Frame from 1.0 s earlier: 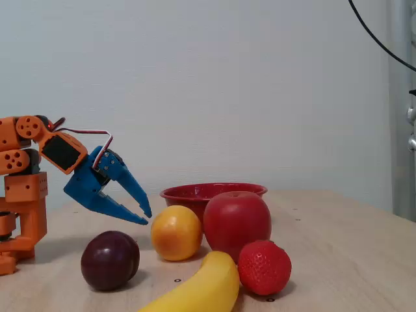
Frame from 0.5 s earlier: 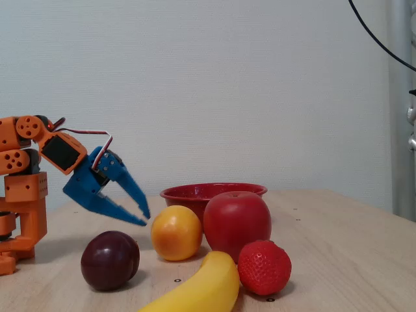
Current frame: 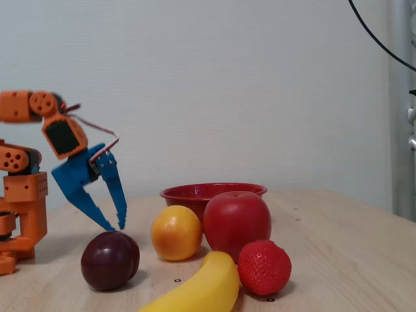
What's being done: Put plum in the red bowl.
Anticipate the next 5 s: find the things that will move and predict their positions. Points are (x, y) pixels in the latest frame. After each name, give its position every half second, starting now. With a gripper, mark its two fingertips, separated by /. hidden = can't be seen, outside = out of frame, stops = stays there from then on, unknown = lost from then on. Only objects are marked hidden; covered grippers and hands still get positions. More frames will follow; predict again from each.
dark purple plum: (110, 261) (110, 261) (110, 261) (110, 261) (110, 261) (114, 261) (114, 261) (115, 261) (117, 260) (123, 217) (158, 157)
blue robot gripper: (114, 231)/(122, 228) (98, 223)/(122, 220) (74, 230)/(146, 211) (56, 253)/(167, 212) (73, 273)/(185, 235) (82, 276)/(191, 239) (82, 278)/(187, 245) (83, 280)/(172, 260) (85, 280)/(160, 269) (92, 237)/(164, 231) (134, 178)/(195, 168)

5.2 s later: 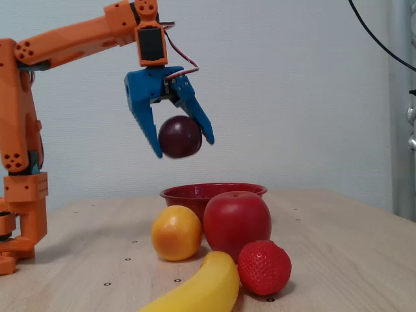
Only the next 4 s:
dark purple plum: (180, 136) (205, 141) (213, 171) (221, 198) (223, 204) (215, 204) (206, 205) stops
blue robot gripper: (161, 157)/(213, 144) (196, 162)/(230, 136) (208, 189)/(232, 162) (206, 200)/(232, 169) (208, 138)/(222, 121) (193, 131)/(197, 124) (166, 183)/(170, 175) (158, 201)/(161, 193) (149, 218)/(153, 211)

